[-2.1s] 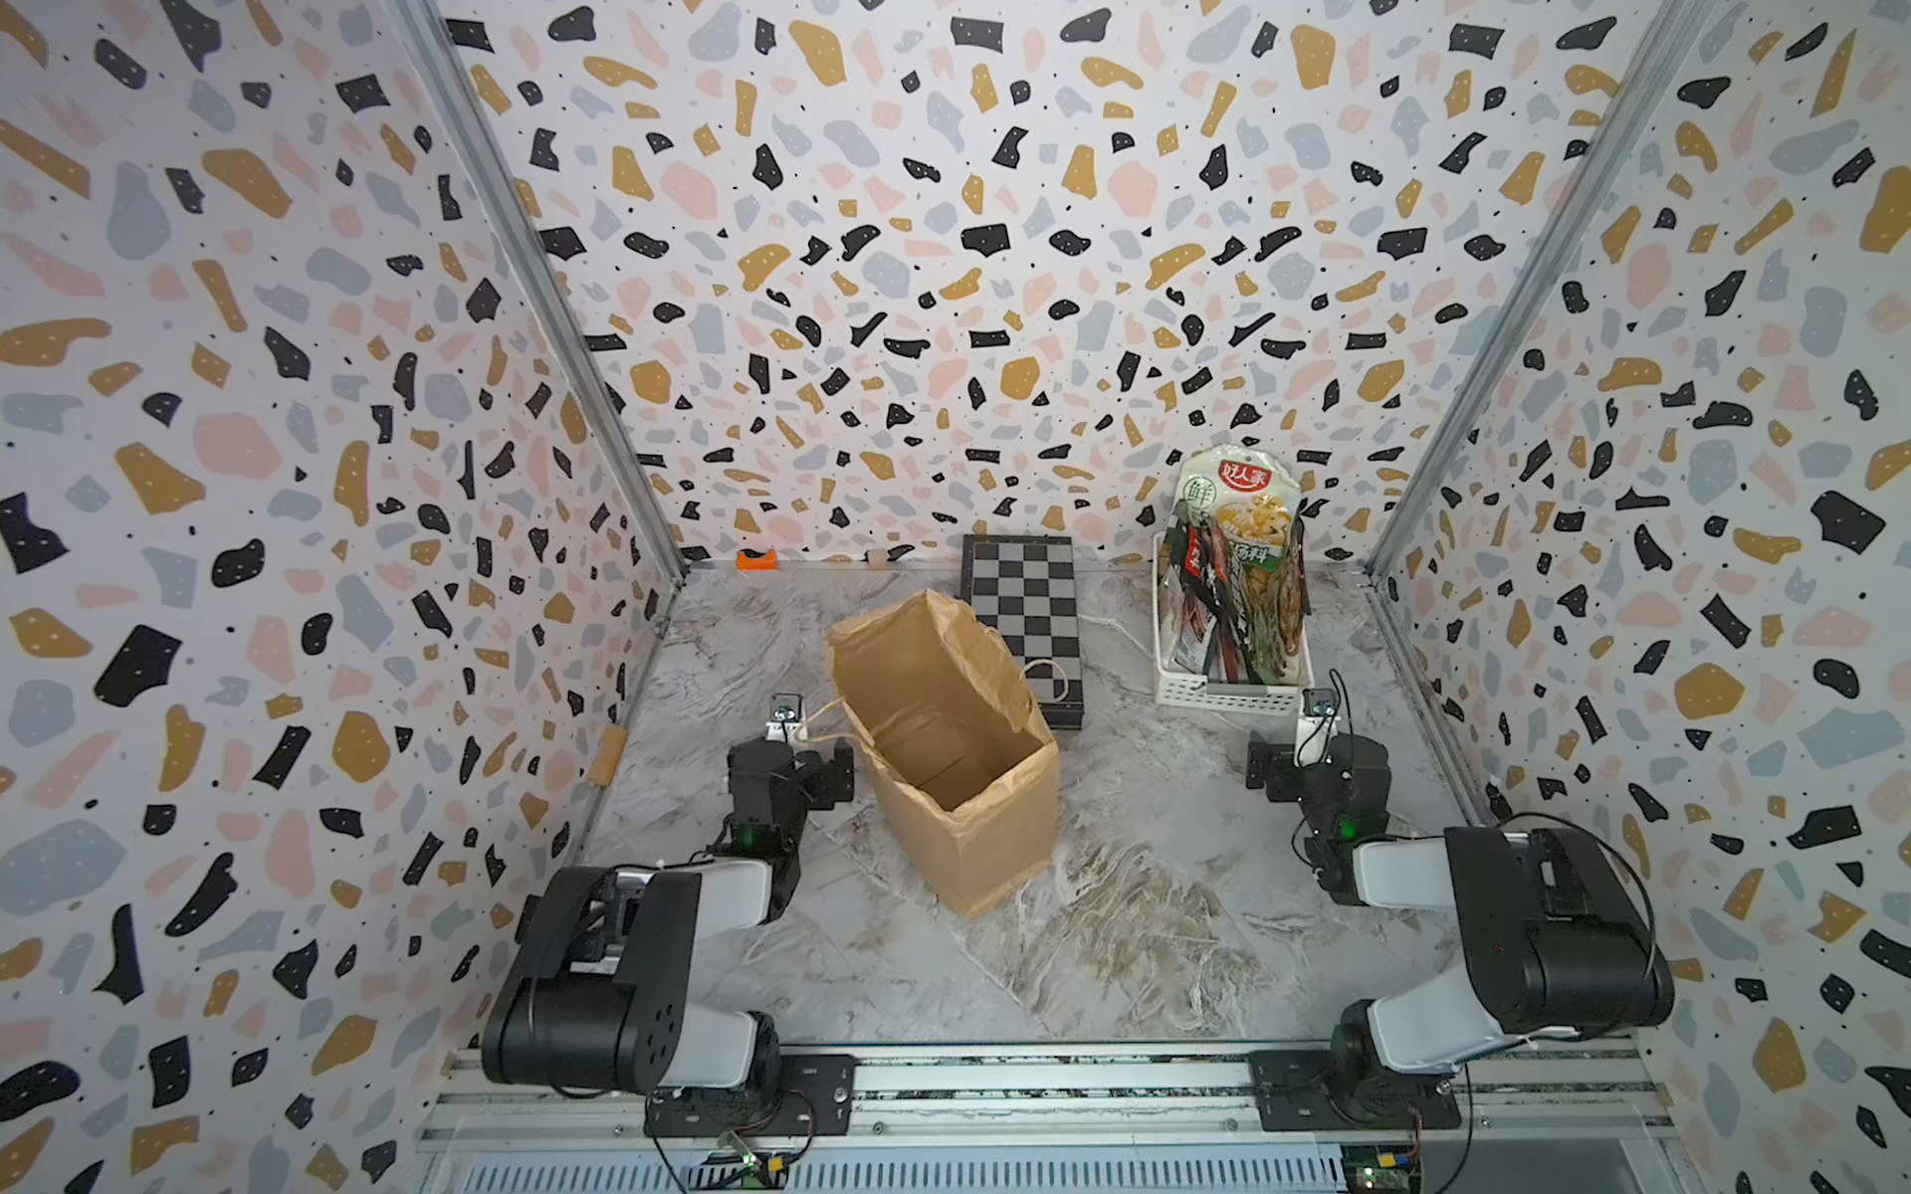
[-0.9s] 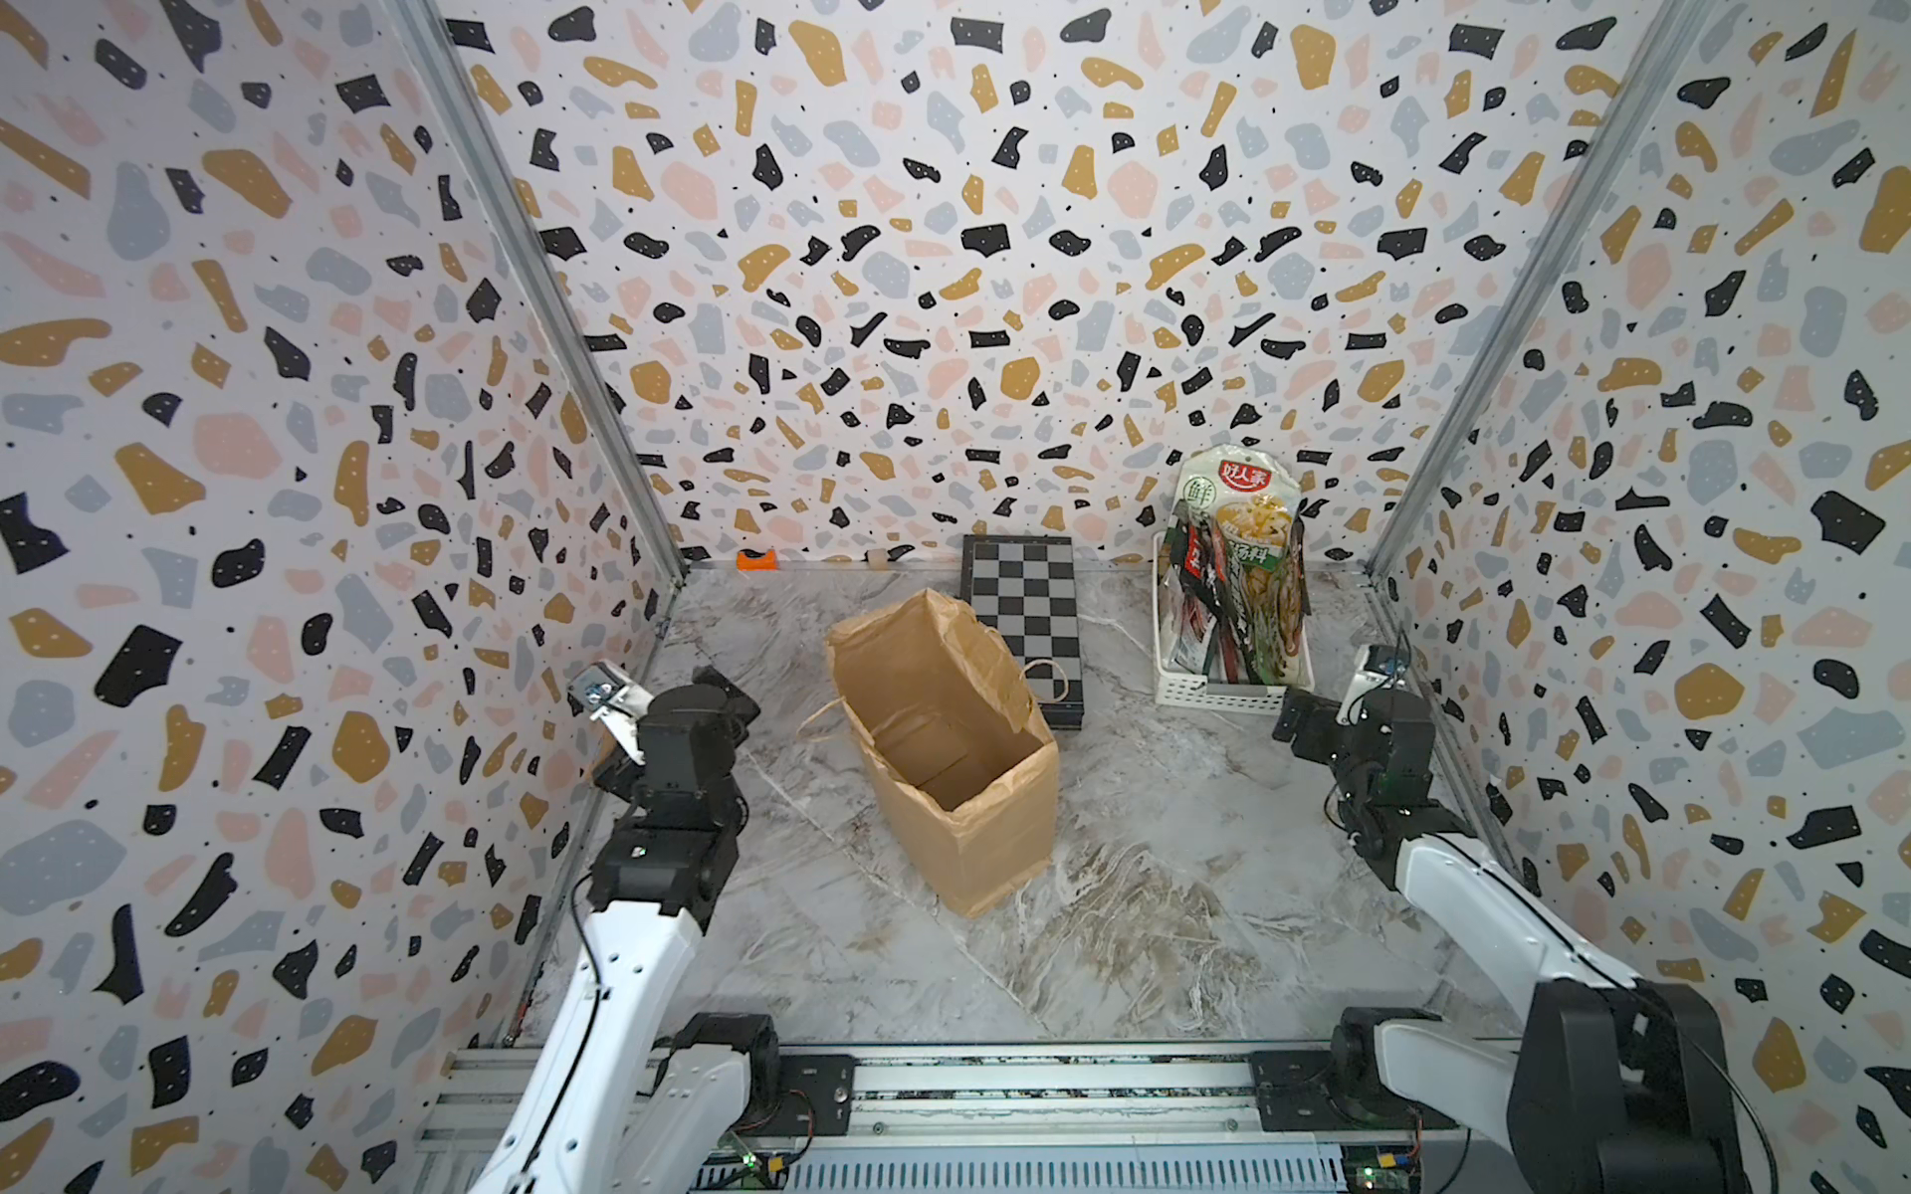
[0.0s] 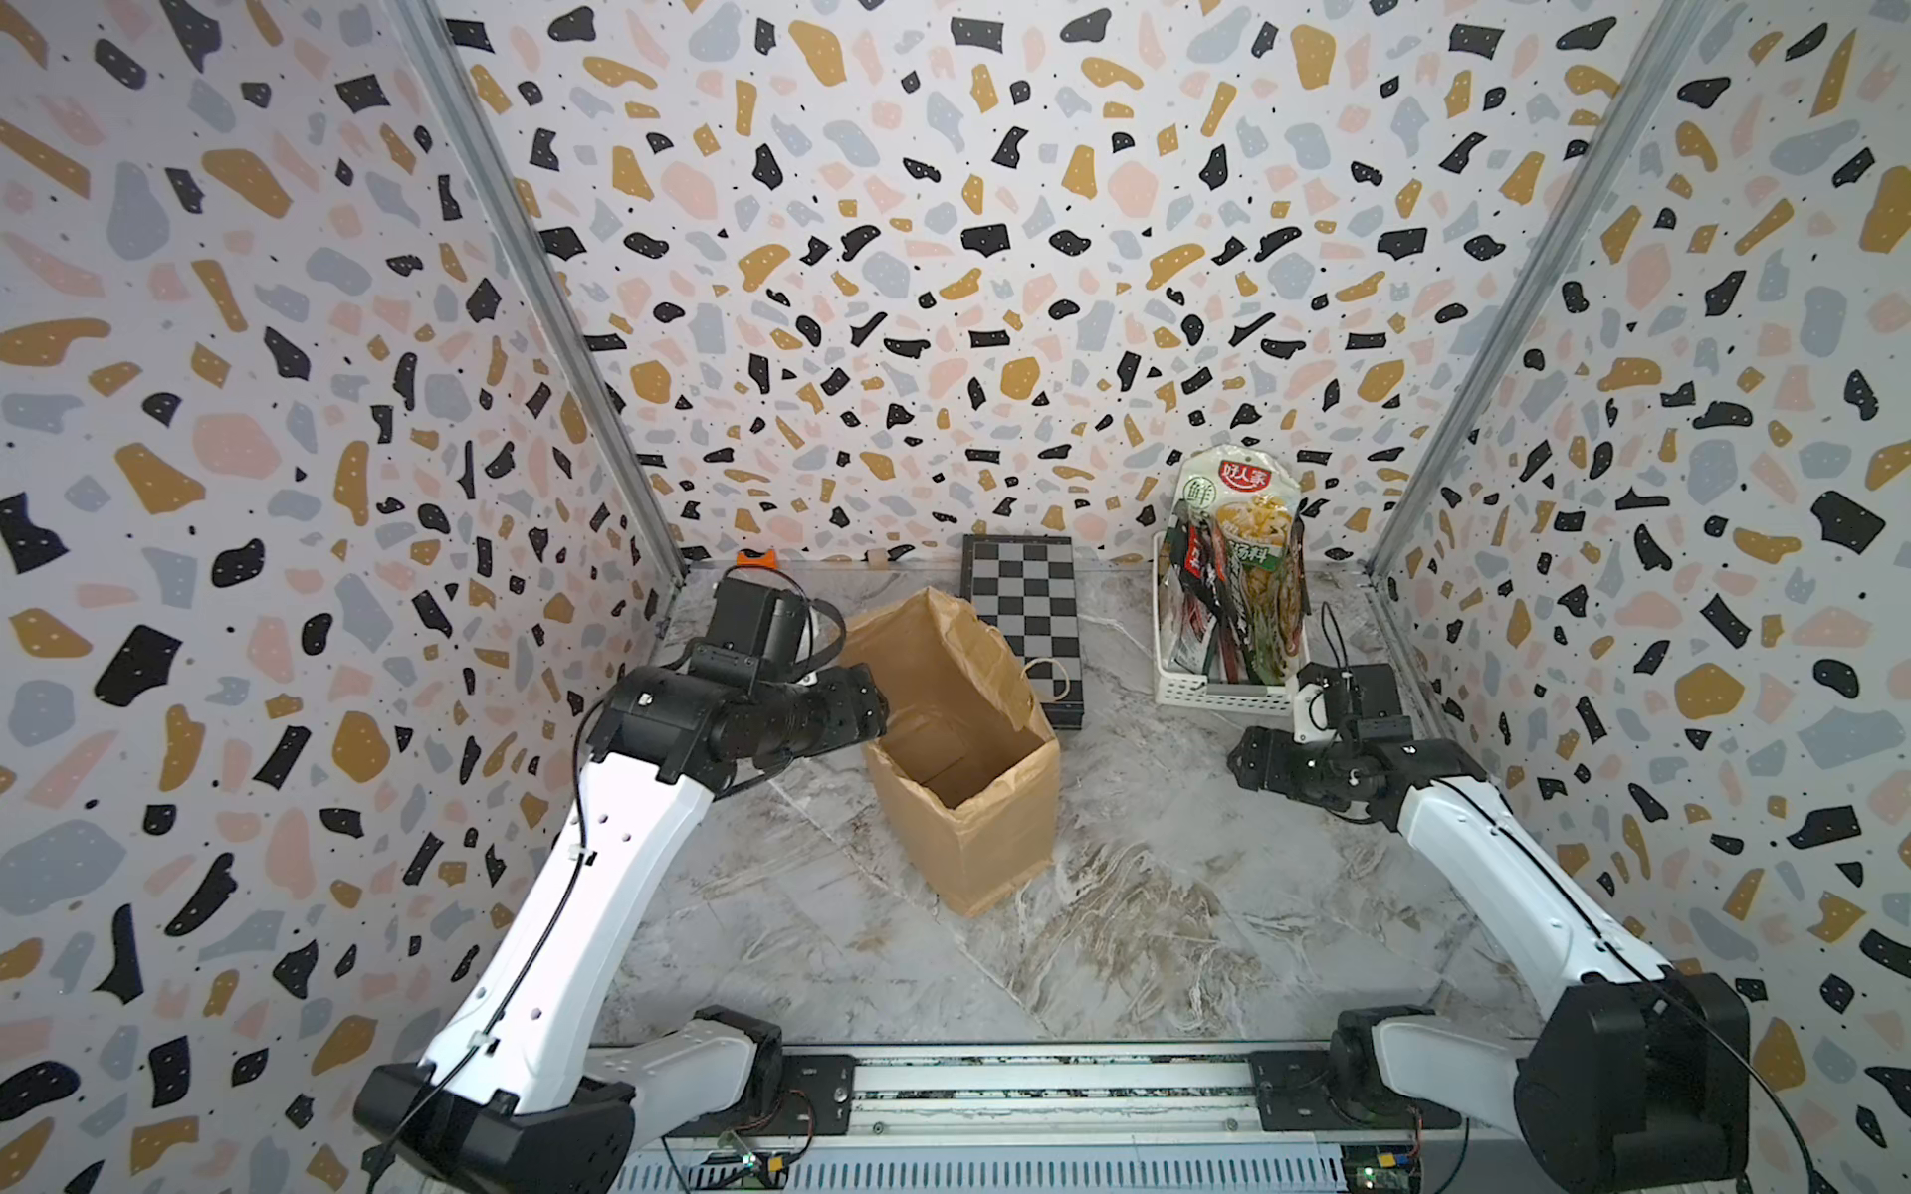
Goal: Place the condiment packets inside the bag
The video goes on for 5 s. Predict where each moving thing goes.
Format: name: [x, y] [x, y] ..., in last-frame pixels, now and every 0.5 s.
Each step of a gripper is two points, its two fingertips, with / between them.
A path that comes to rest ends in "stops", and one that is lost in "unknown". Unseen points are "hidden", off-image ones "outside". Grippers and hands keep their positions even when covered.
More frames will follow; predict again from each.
brown paper bag: [950, 752] [930, 759] [911, 767] [891, 787] [887, 791] [891, 791] [897, 791] [903, 791] [912, 791] [928, 784] [933, 781]
white plastic basket: [1230, 636] [1230, 636] [1230, 636] [1228, 638] [1223, 663] [1221, 684] stops
purple and yellow condiment packet: [1281, 600] [1283, 594] [1284, 588] [1284, 588] [1293, 595] [1291, 615] [1290, 619] [1290, 616] [1309, 601] [1309, 511] [1176, 595]
green and red condiment packet: [1224, 609] [1224, 606] [1224, 603] [1222, 603] [1226, 627] [1232, 651] [1235, 659] [1238, 662] [1239, 663] [1239, 663] hidden
black, red and white condiment packet: [1200, 594] [1200, 591] [1200, 588] [1198, 588] [1202, 619] [1210, 649] [1215, 658] [1218, 659] [1218, 660] [1218, 660] hidden
white and green condiment pouch: [1236, 525] [1236, 525] [1236, 525] [1236, 525] [1188, 552] [1168, 574] stops
clear sauce packet: [1179, 615] [1179, 615] [1179, 615] [1177, 615] [1172, 636] [1182, 662] [1185, 669] [1185, 669] [1185, 669] [1185, 669] hidden
left gripper: [878, 698]/[881, 722] [860, 703]/[862, 724] [842, 712]/[842, 730] [822, 743]/[822, 761] [818, 749]/[818, 767] [823, 749]/[823, 767] [826, 752]/[826, 769] [830, 755]/[830, 772] [837, 748]/[837, 766] [849, 734]/[849, 752] [851, 730]/[851, 748]
right gripper: [1236, 743]/[1233, 779] [1198, 697]/[1195, 733] [1161, 656]/[1158, 691] [1132, 649]/[1129, 680] [1152, 705]/[1151, 737] [1224, 706]/[1228, 750] [1268, 675]/[1273, 715] [1299, 640]/[1302, 669] [1329, 633]/[1332, 653] [1327, 556]/[1326, 572] [1180, 625]/[1178, 638]

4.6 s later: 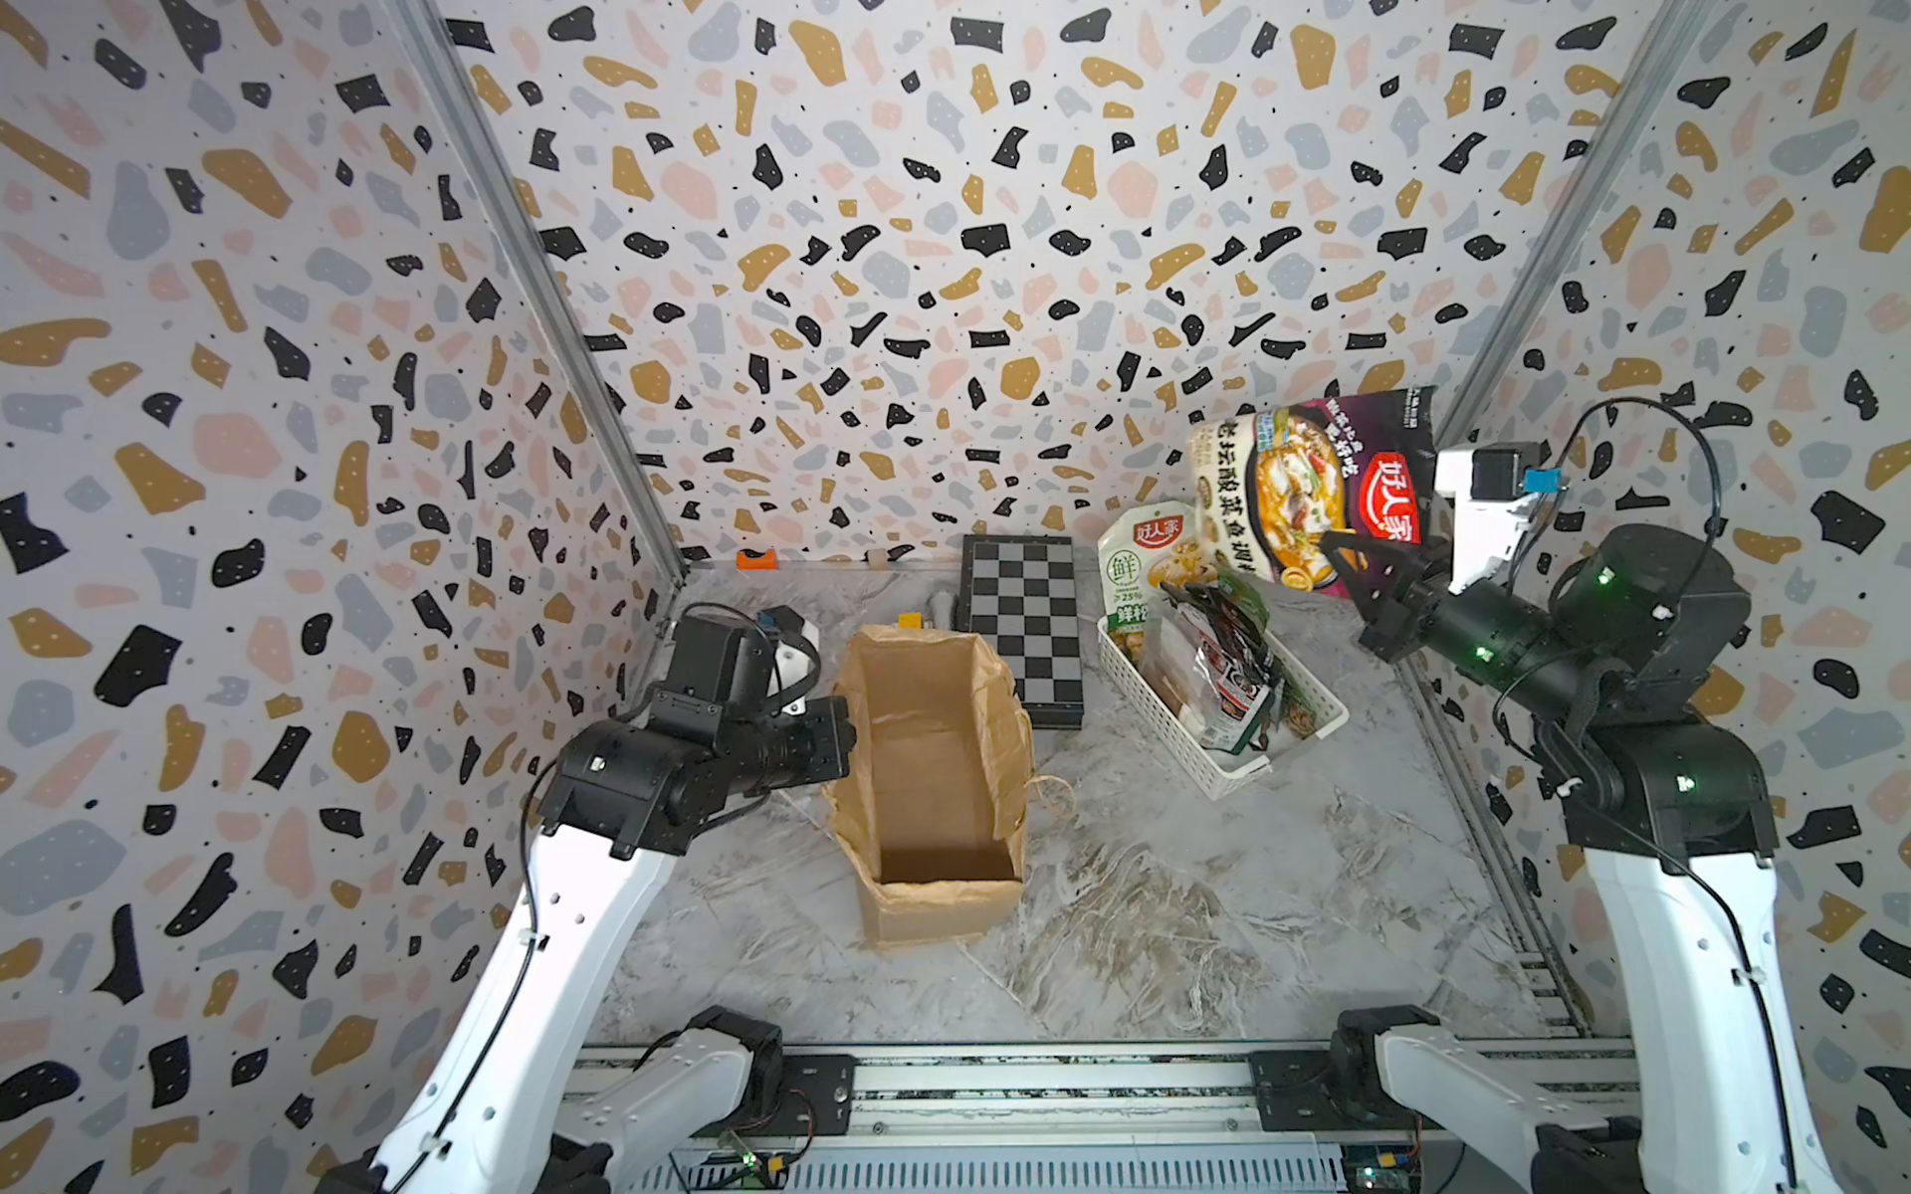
purple and yellow condiment packet: [1308, 490] [1143, 622] [1020, 719] [982, 746] [966, 768] [956, 779] stops
dark green and white condiment packet: [1263, 648] [1263, 648] [1263, 648] [1263, 648] [1263, 648] [1263, 648] [1263, 646] [1264, 644] [1266, 642] [1269, 634] [1288, 600]
right gripper: [1326, 537]/[1323, 552] [1143, 646]/[1142, 660] [1012, 728]/[1012, 740] [982, 752]/[982, 764] [995, 740]/[1000, 763] [1094, 701]/[1100, 729] [1256, 653]/[1260, 692] [1274, 632]/[1277, 667] [1278, 603]/[1281, 636] [1279, 617]/[1282, 644] [1294, 606]/[1295, 627]

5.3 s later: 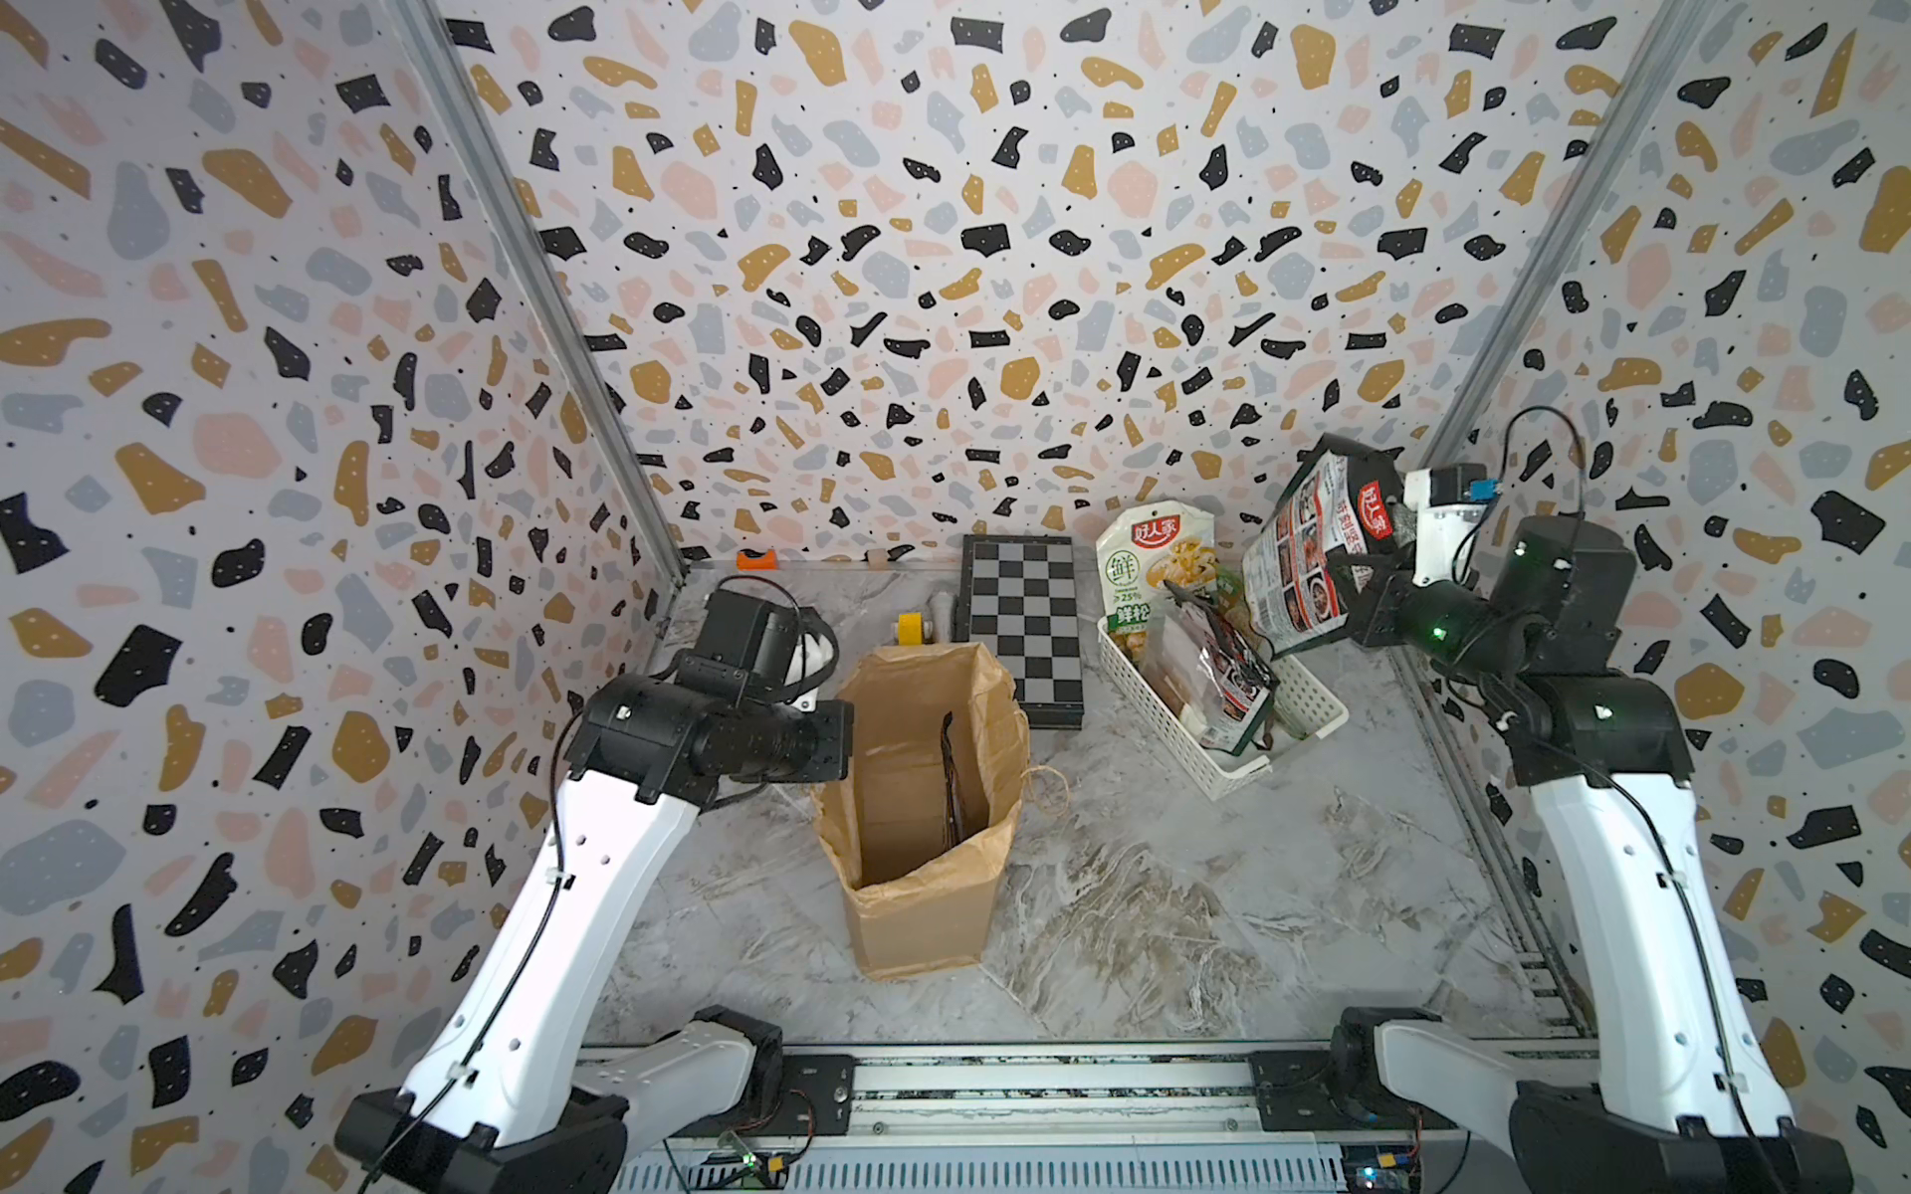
dark green and white condiment packet: [1320, 546] [1114, 573] [932, 672] [935, 725] [932, 752] [923, 775] [915, 791] stops
right gripper: [1332, 558]/[1329, 573] [1111, 558]/[1108, 570] [925, 653]/[925, 664] [922, 703]/[922, 716] [965, 721]/[967, 739] [1104, 680]/[1112, 712] [1215, 664]/[1226, 706] [1254, 728]/[1263, 766] [1254, 718]/[1260, 751] [1254, 667]/[1260, 700] [1260, 645]/[1266, 675]

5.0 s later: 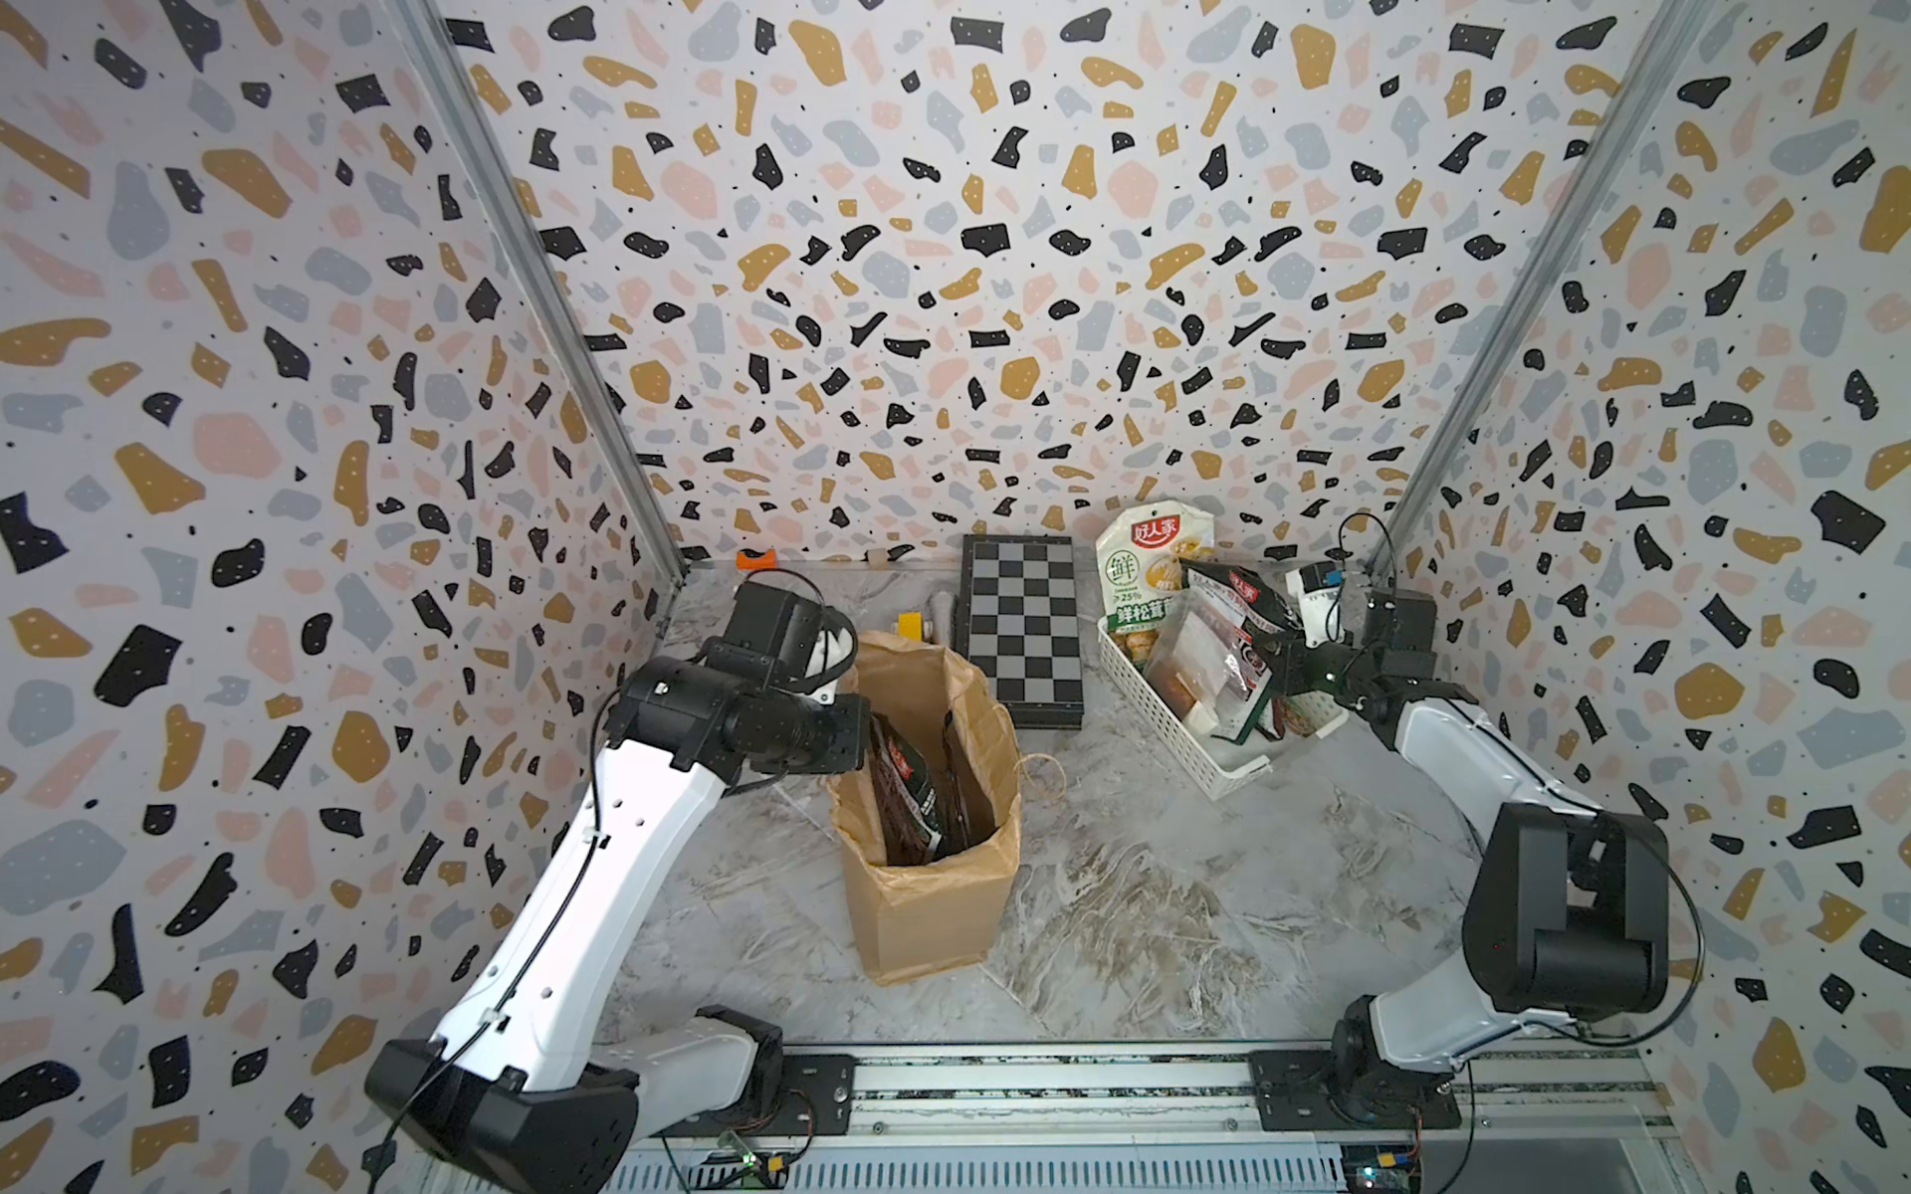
green and red condiment packet: [1248, 645] [1235, 661] [1244, 660] [1248, 654] [1256, 663] [1256, 664] [1204, 646] [1092, 627] [960, 653] [947, 730] [941, 722]
right gripper: [1260, 645]/[1266, 675] [1247, 695]/[1255, 727] [1225, 709]/[1233, 742] [1251, 687]/[1263, 725] [1231, 649]/[1244, 690] [1234, 619]/[1244, 655] [1212, 581]/[1217, 602] [1100, 494]/[1102, 509] [958, 516]/[958, 528] [906, 604]/[906, 616] [907, 587]/[907, 599]

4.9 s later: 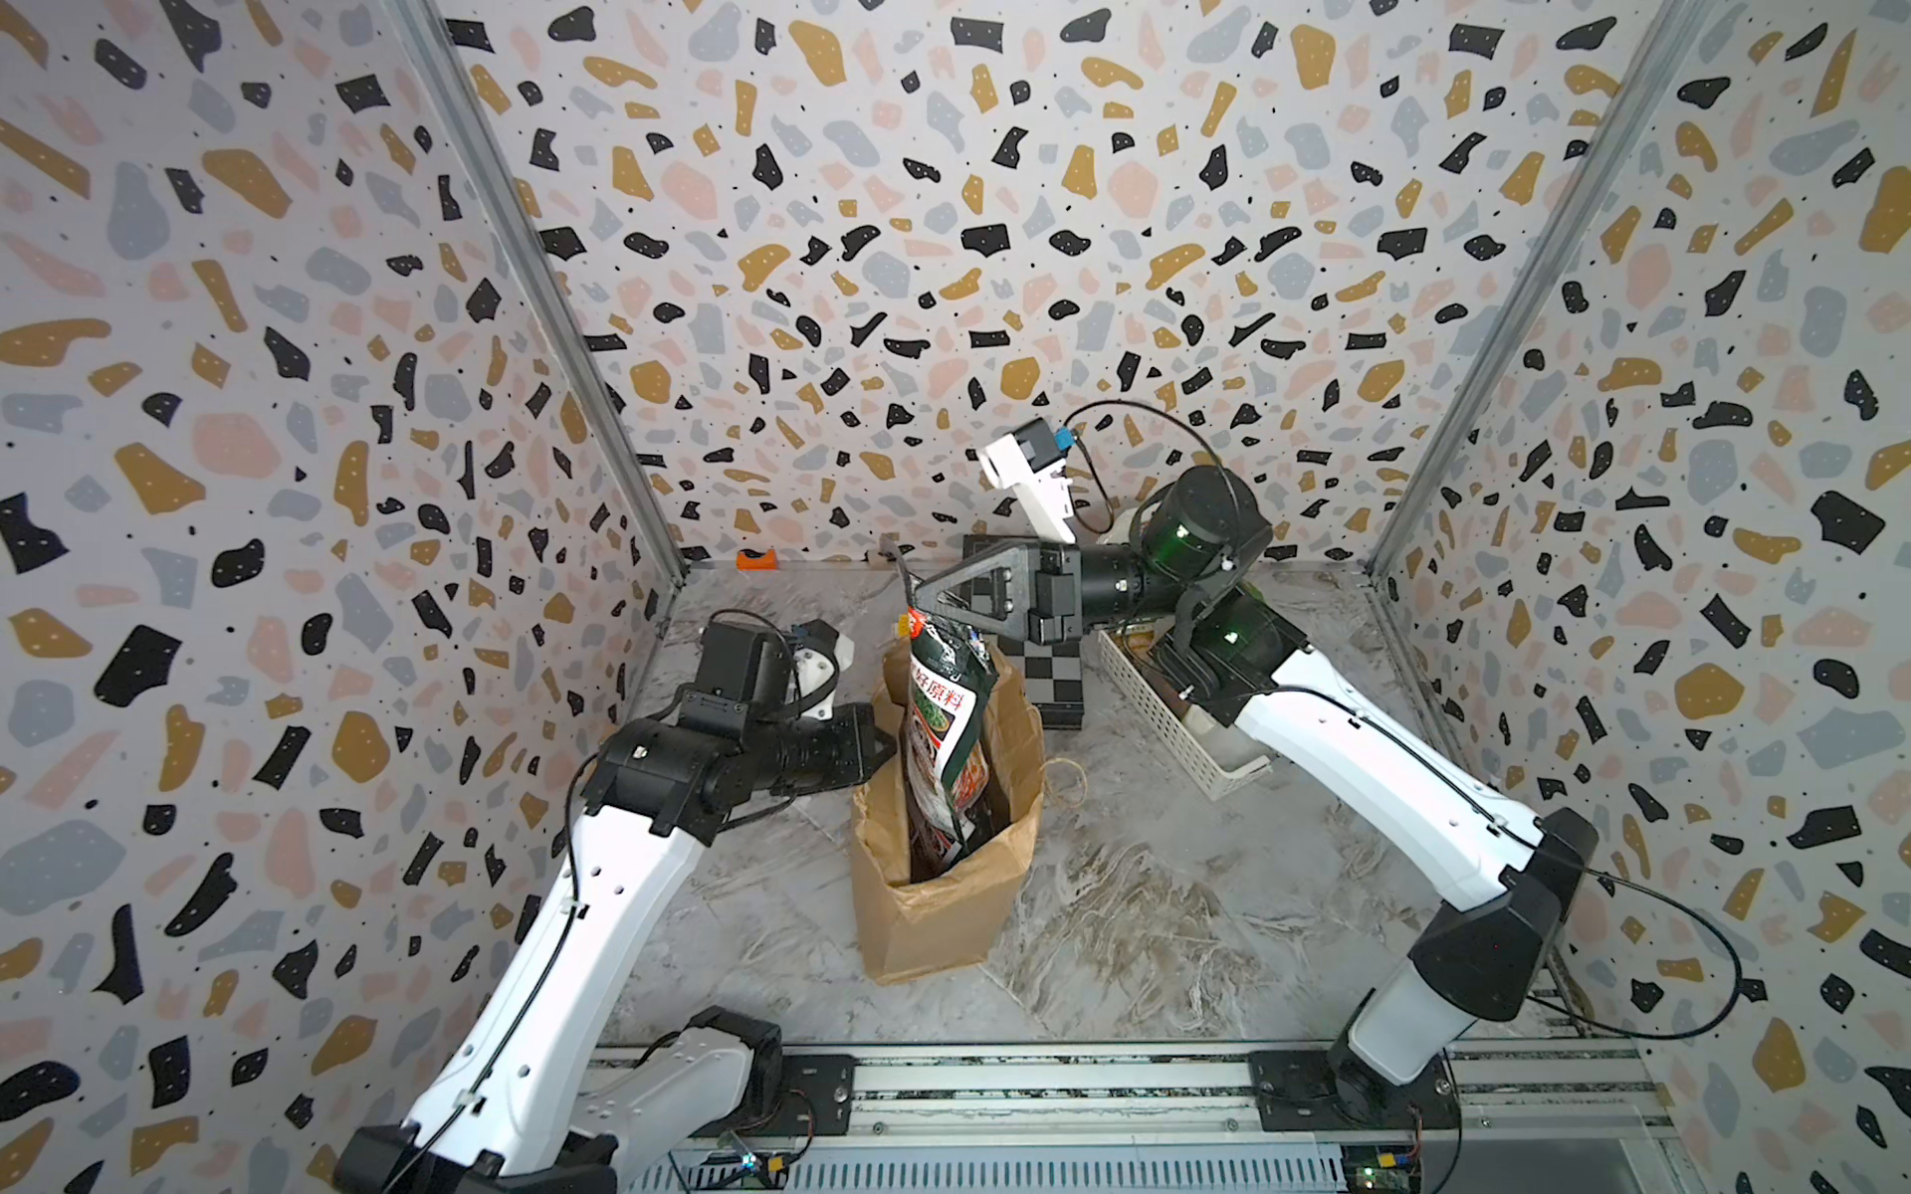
brown paper bag: [944, 806] [908, 812] stops
purple and yellow condiment packet: [988, 794] [955, 794] [944, 794] [952, 794] [947, 794] [939, 792] stops
green and red condiment packet: [947, 725] [917, 707] [884, 707] [875, 710] [866, 731] [874, 760] [882, 788] stops
left gripper: [887, 734]/[887, 752] [833, 743]/[833, 761] [791, 773]/[791, 791] [803, 788]/[803, 806] [797, 791]/[797, 809] [808, 785]/[808, 803] [819, 779]/[819, 797] [830, 776]/[830, 794] stops
right gripper: [911, 591]/[911, 603] [893, 570]/[893, 582] [851, 594]/[851, 606] [836, 582]/[836, 594] [830, 609]/[830, 621] [848, 648]/[854, 666] [865, 687]/[877, 710] [970, 669]/[979, 707] [1060, 688]/[1071, 726] [1150, 707]/[1163, 744] [1222, 716]/[1236, 750]

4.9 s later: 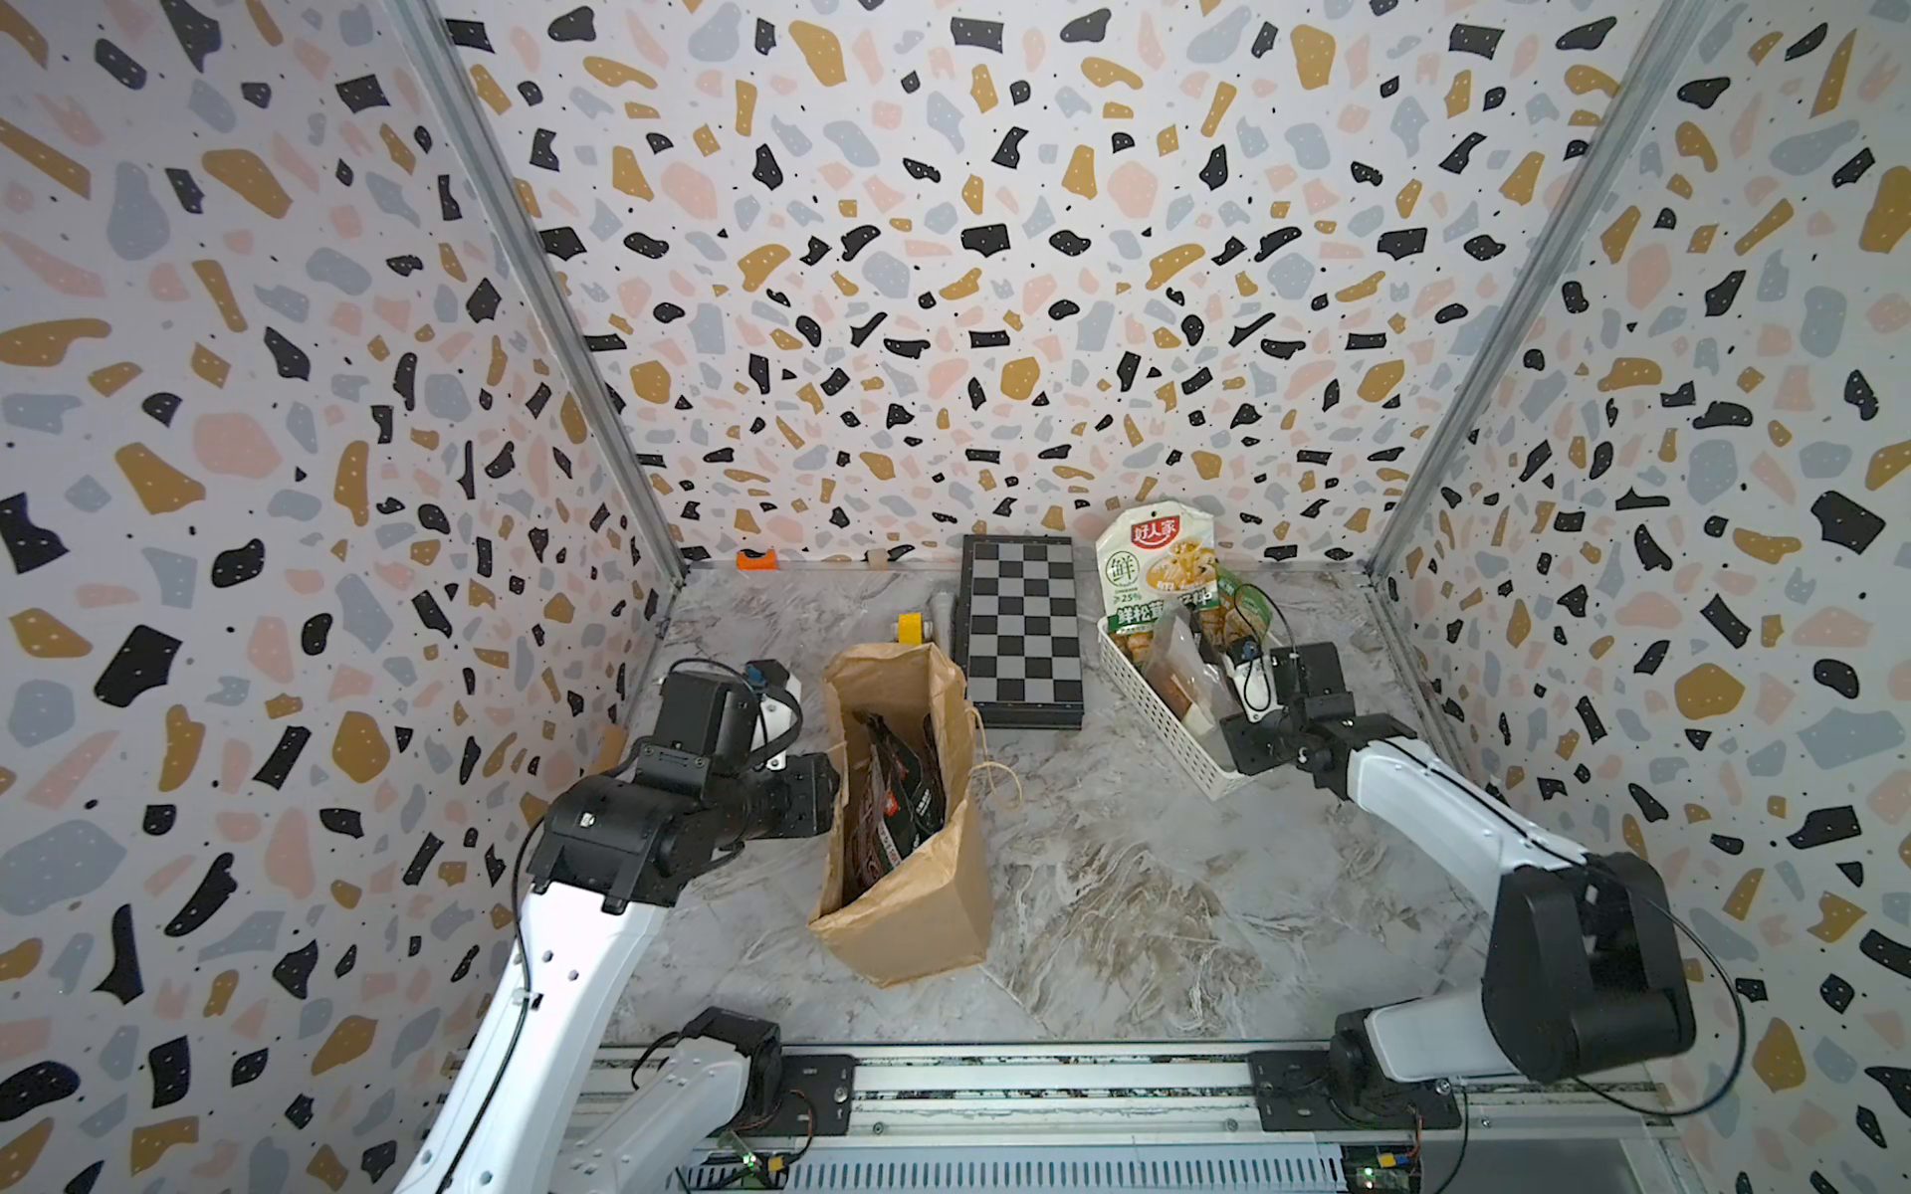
white plastic basket: [1221, 690] [1218, 693] [1238, 726] [1245, 770] stops
black, red and white condiment packet: [1233, 669] [1239, 663] [1262, 656] [1236, 716] [1236, 676] [1076, 679] [910, 735] [857, 749] [858, 743] [860, 740] [854, 779]
white and green condiment pouch: [1162, 576] [1158, 576] [1172, 610] [1248, 669] stops
clear sauce packet: [1188, 678] [1183, 672] [1185, 681] [1185, 749] [1190, 751] [1191, 752] hidden [1194, 743] stops
left gripper: [833, 785]/[833, 803] [833, 785]/[833, 803] [835, 778]/[835, 796] [839, 782]/[839, 800] [844, 784]/[844, 802] [838, 794]/[838, 812] [817, 816]/[817, 834] [794, 836]/[794, 854] [802, 831]/[802, 849] stops
right gripper: [1221, 722]/[1236, 758] [1224, 690]/[1236, 719] [1269, 701]/[1274, 724] [1245, 749]/[1248, 770] [1247, 711]/[1246, 725] [1097, 708]/[1094, 720] [933, 759]/[931, 771] [872, 770]/[869, 782] [866, 766]/[863, 779] [860, 764]/[857, 779] [841, 790]/[836, 809]

